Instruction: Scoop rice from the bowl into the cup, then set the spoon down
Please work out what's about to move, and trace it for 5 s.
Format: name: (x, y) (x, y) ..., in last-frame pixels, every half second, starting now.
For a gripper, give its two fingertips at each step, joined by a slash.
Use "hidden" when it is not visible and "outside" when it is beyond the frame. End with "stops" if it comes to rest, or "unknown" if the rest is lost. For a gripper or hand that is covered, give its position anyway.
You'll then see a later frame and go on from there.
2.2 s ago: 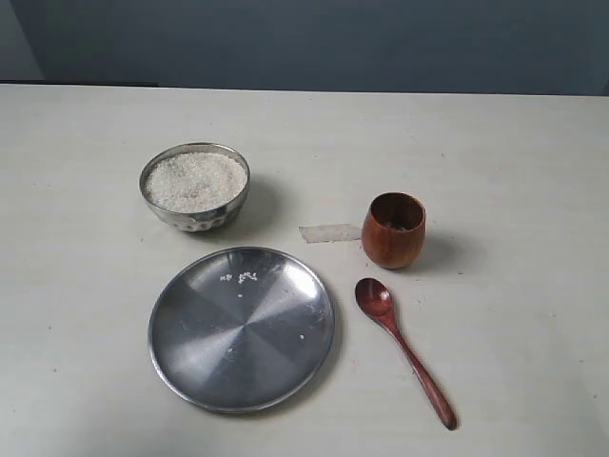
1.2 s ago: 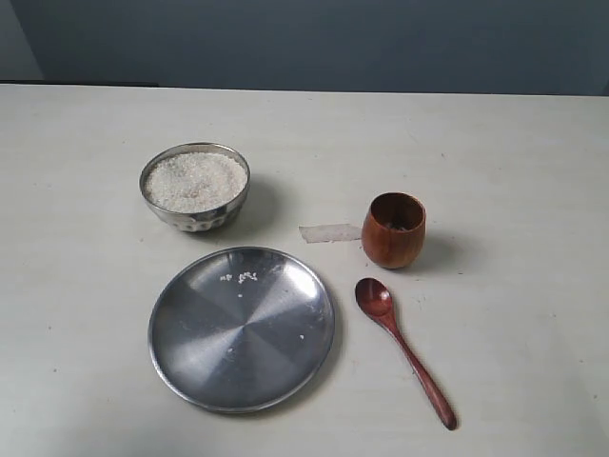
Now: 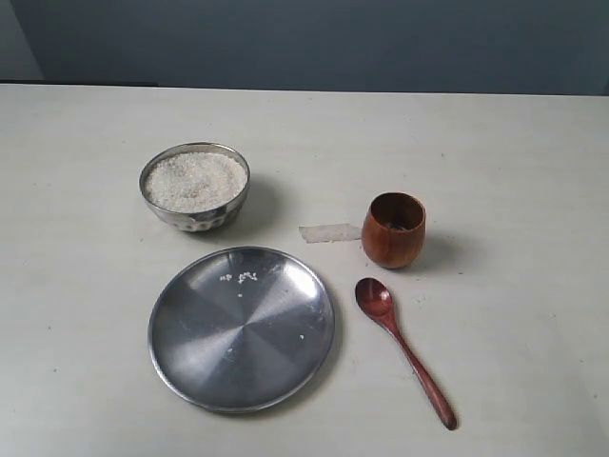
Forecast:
robot's left gripper: outside outside (44, 203)/(44, 203) (43, 195)/(43, 195) stops
robot's right gripper: outside outside outside outside outside outside outside outside outside (491, 209)/(491, 209) (465, 301)/(465, 301)

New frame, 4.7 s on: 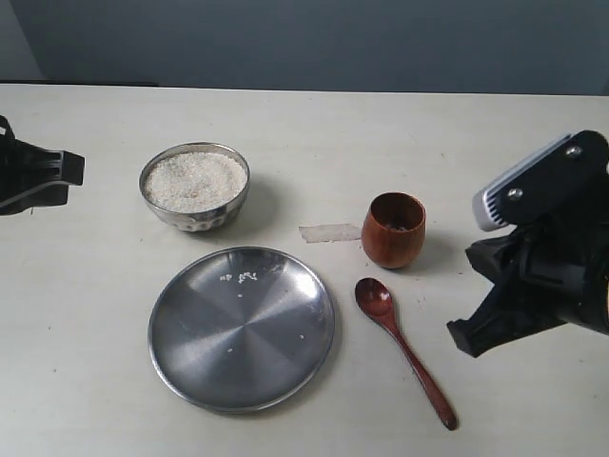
red-brown wooden spoon: (405, 350) (405, 350) (405, 350) (405, 350) (405, 350) (403, 351) (398, 353) (402, 338) (387, 234) (338, 166) hidden
robot's right gripper: (473, 255)/(473, 255) (458, 331)/(458, 331) (423, 355)/(423, 355) (412, 379)/(440, 360) (406, 380)/(434, 361) (403, 404)/(430, 384) (410, 399)/(423, 389) (418, 395)/(432, 386) (411, 288)/(426, 278) (359, 195)/(371, 182) (295, 171)/(301, 156)

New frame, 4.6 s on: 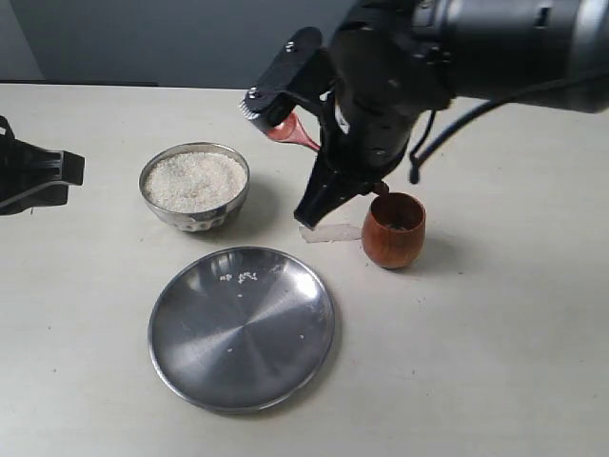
red-brown wooden spoon: (327, 155) hidden hidden (243, 193) (242, 197) (242, 178) (236, 174) (228, 165) (251, 167) (309, 162) (419, 192)
robot's right gripper: (346, 186)/(356, 172) (282, 177)/(287, 162) (285, 195)/(288, 181) (257, 215)/(264, 202) (259, 234)/(269, 222) (262, 206)/(274, 196) (248, 211)/(261, 201) (232, 198)/(247, 192) (239, 198)/(254, 192) (320, 194)/(335, 188) (439, 218)/(454, 212)

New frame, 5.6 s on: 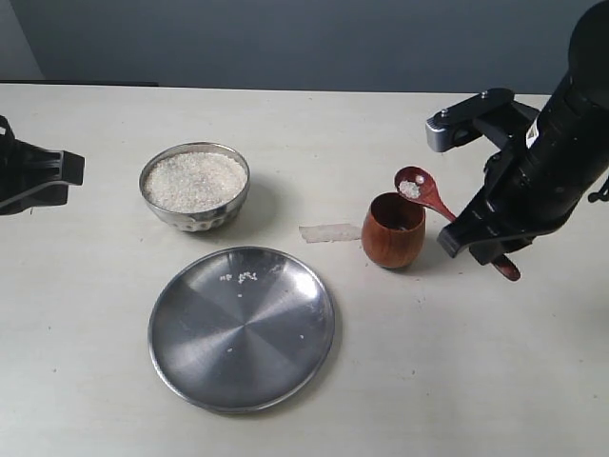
red-brown wooden spoon: (458, 223) (462, 216) (464, 212) (467, 212) (469, 214) (468, 208) (467, 201) (462, 199) (471, 195) (385, 204) (298, 272)
robot's right gripper: (474, 256)/(487, 249) (480, 246)/(493, 235) (483, 246)/(496, 235) (487, 243)/(499, 232) (491, 245)/(503, 234) (499, 244)/(509, 231) (495, 231)/(504, 217) (490, 224)/(498, 209) (511, 227)/(519, 211) (405, 231)/(420, 223) (283, 320)/(297, 312)

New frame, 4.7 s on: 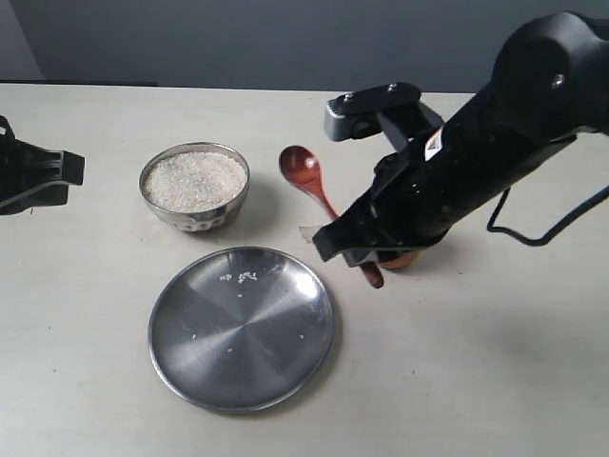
red-brown wooden spoon: (331, 215) (276, 310) stops
robot's right gripper: (346, 255)/(360, 248) (285, 348)/(298, 340) (271, 327)/(298, 309) (350, 189)/(350, 189) (482, 227)/(482, 227) (524, 271)/(524, 270) (532, 265)/(532, 265) outside outside outside outside

